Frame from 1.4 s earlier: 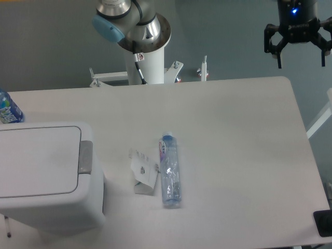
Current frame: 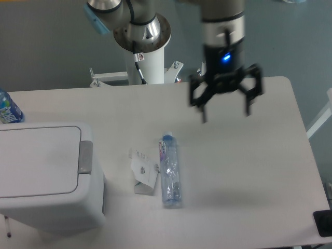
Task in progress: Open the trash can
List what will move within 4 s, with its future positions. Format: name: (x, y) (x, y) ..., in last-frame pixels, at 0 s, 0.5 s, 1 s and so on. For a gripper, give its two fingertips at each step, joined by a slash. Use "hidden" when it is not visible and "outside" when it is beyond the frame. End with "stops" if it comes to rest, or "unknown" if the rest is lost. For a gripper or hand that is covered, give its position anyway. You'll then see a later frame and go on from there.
gripper: (244, 115)/(204, 121) (172, 149)/(133, 150) (139, 155)/(99, 153) (128, 157)/(89, 154) (128, 159)/(89, 156) (128, 159)/(89, 157) (128, 160)/(90, 158) (132, 162)/(89, 158) (214, 141)/(170, 151)

